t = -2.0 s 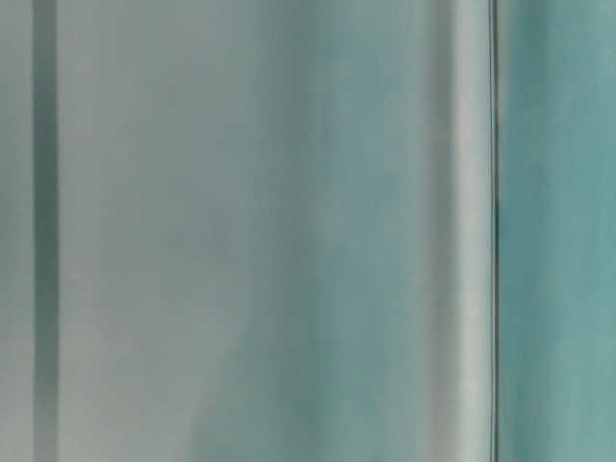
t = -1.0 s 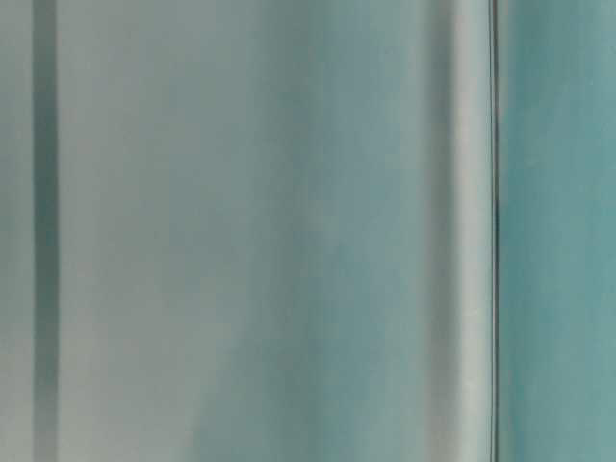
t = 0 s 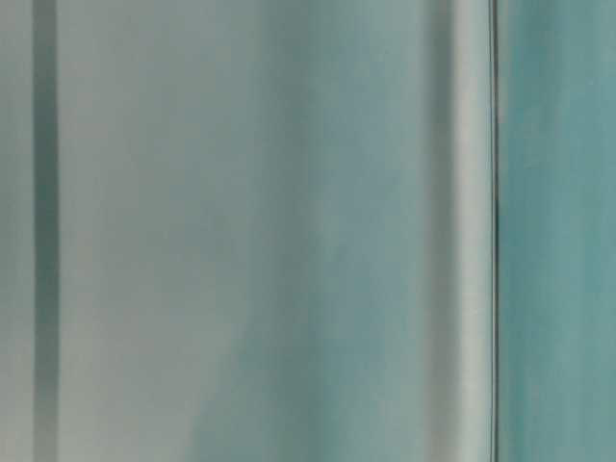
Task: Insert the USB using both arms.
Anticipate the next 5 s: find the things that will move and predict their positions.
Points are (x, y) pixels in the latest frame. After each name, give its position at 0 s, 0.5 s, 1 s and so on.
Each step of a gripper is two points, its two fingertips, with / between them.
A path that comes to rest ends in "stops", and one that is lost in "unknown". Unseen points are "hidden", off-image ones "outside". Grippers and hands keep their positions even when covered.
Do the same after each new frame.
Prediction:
right gripper: outside outside outside outside outside outside (602, 445)/(589, 445) (606, 442)/(597, 443) (611, 438)/(607, 441) (614, 435)/(614, 439) (614, 441)/(614, 444)

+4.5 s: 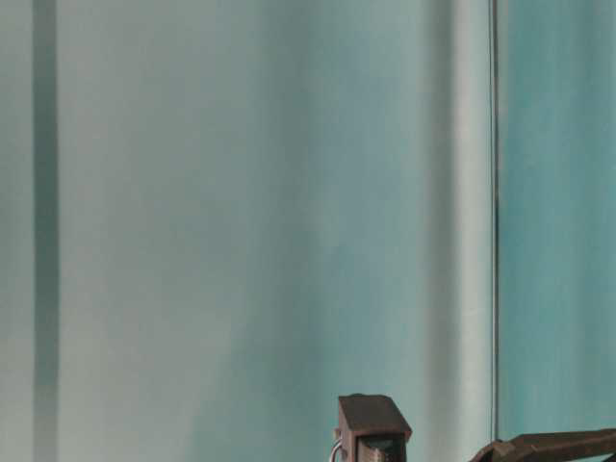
black USB plug with metal tip: hidden hidden hidden hidden hidden hidden hidden (315, 4) (316, 26) (289, 55) (305, 89)
black USB socket cable: hidden hidden hidden hidden hidden (487, 442) (433, 428) (354, 384) (342, 343) (352, 325) (363, 309)
left gripper: outside outside outside outside outside outside outside outside (305, 30)/(331, 23) (279, 55)/(305, 47) (294, 90)/(321, 81)
right gripper: (614, 435)/(614, 439) (614, 441)/(614, 444) (614, 447)/(614, 449) (614, 445)/(614, 445) (562, 448)/(569, 448) (485, 434)/(497, 433) (414, 424)/(446, 421) (325, 359)/(368, 357) (297, 292)/(341, 290) (295, 253)/(339, 251) (297, 220)/(342, 219)

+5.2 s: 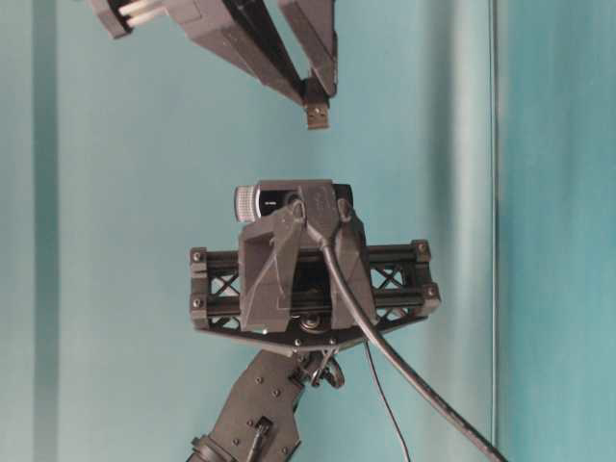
black USB plug with metal tip: (316, 102) (321, 117) (326, 131) (334, 138) (337, 141) (339, 142) (343, 143) (347, 143) (344, 142) (340, 139) (350, 135)
black USB socket cable: (367, 302) (376, 299) (386, 295) (392, 295) (399, 294) (400, 293) (398, 293) (395, 293) (392, 290) (392, 287) (401, 286)
left gripper: (304, 104)/(331, 94) (309, 119)/(337, 109) (314, 133)/(343, 123) (322, 142)/(351, 131) (325, 145)/(354, 134) (327, 146)/(356, 136) (331, 147)/(360, 137) (334, 149)/(363, 138) (331, 150)/(360, 141) (322, 148)/(356, 139) (308, 129)/(357, 119)
right gripper: (298, 208)/(344, 207) (309, 200)/(354, 199) (319, 191)/(364, 191) (325, 190)/(370, 190) (331, 189)/(376, 190) (334, 188)/(379, 189) (335, 186)/(379, 187) (336, 184)/(379, 185) (331, 178)/(374, 179) (328, 171)/(370, 171) (340, 169)/(378, 169)

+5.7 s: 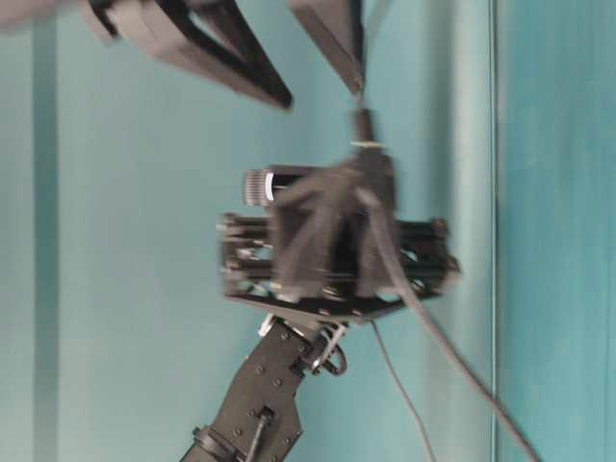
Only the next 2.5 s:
black USB socket cable: (414, 286) (505, 201) (596, 116) hidden hidden hidden
right gripper: (356, 166)/(389, 167) (475, 162)/(493, 161) (594, 159)/(597, 155) (614, 161)/(614, 158) (614, 159)/(614, 158) (505, 161)/(498, 156)

